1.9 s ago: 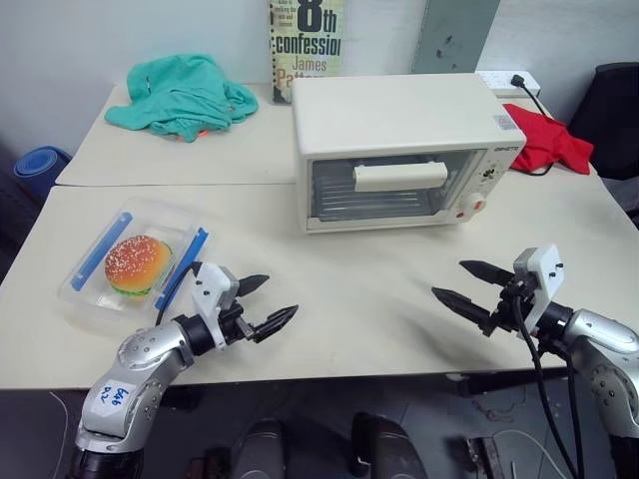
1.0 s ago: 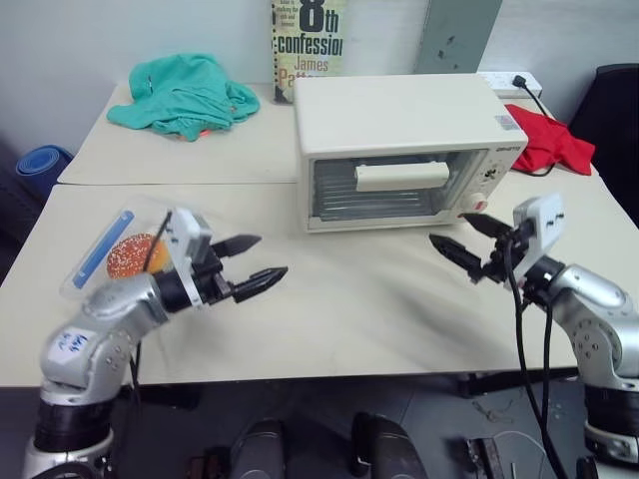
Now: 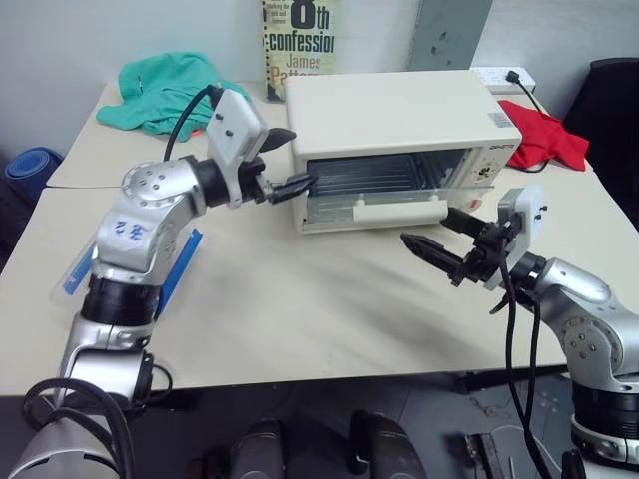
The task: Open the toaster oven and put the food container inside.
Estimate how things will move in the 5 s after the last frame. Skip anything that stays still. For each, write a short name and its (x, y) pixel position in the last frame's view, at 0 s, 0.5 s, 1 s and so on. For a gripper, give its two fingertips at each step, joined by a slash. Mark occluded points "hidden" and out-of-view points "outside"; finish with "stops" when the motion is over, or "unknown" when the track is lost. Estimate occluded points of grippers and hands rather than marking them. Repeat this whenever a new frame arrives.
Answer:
clear food container with blue clips holding a burger: (128, 266) (128, 266) (129, 266) (134, 261) (127, 263) (125, 263) (126, 265) (127, 266) (128, 268) (131, 268) (157, 268)
glass oven door with white handle: (391, 208) (393, 218) (395, 229) (390, 256) (385, 261) (380, 260) (379, 261) stops
white toaster oven: (396, 149) (396, 149) (401, 149) (401, 149) (396, 148) (391, 148) (389, 149) (387, 150) (386, 151) stops
left gripper: (297, 135)/(318, 177) (345, 171)/(345, 180) (348, 215)/(351, 220) (348, 258)/(351, 263) (287, 238)/(299, 262) (157, 273)/(199, 297) (123, 291)/(156, 311) (117, 301)/(131, 316) (123, 299)/(122, 313) (117, 305)/(117, 310) (126, 287)/(126, 292)
right gripper: (435, 211)/(400, 235) (435, 224)/(400, 247) (442, 239)/(408, 264) (461, 265)/(434, 299) (431, 244)/(415, 289) (386, 222)/(382, 267) (375, 222)/(373, 267) (374, 228)/(371, 272) (373, 230)/(368, 273) (383, 228)/(375, 270) (407, 223)/(398, 265)

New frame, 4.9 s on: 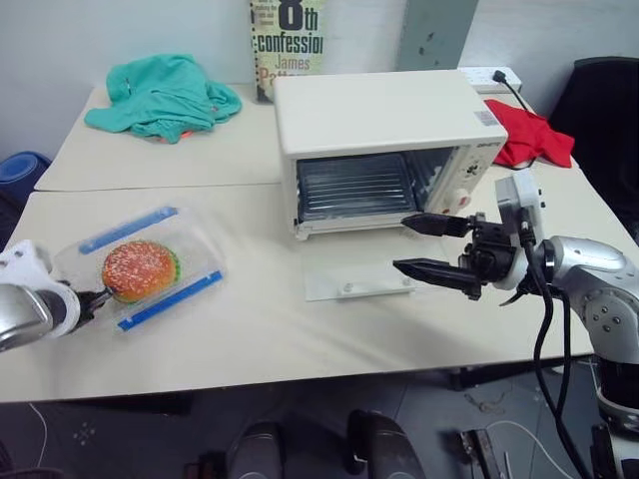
clear food container with blue clips holding a burger: (141, 268) (221, 264) (302, 259) (359, 252) (369, 251) (379, 250) (380, 229) (378, 194) (370, 177) (363, 175) (363, 175)
glass oven door with white handle: (373, 262) (376, 262) (379, 261) (381, 261) (382, 261) (384, 261) (384, 260) (383, 259) (371, 254) (366, 252) (364, 249)
white toaster oven: (381, 150) (385, 149) (389, 148) (392, 148) (394, 148) (396, 149) (396, 148) (395, 146) (388, 142) (384, 141) (382, 140)
left gripper: (112, 290)/(112, 295) (181, 275)/(181, 280) (251, 260)/(251, 265) (301, 249)/(301, 253) (298, 244)/(298, 248) (294, 240)/(294, 243) (319, 247)/(319, 251) (354, 218)/(354, 222) (327, 211)/(330, 223) (271, 217)/(278, 249) (250, 203)/(256, 255)
right gripper: (400, 221)/(392, 262) (431, 231)/(419, 274) (463, 242)/(445, 286) (471, 250)/(452, 293) (459, 264)/(447, 292) (448, 278)/(441, 291) (433, 261)/(431, 265) (425, 222)/(423, 226) (428, 240)/(426, 244) (433, 290)/(431, 293) (420, 268)/(418, 271)

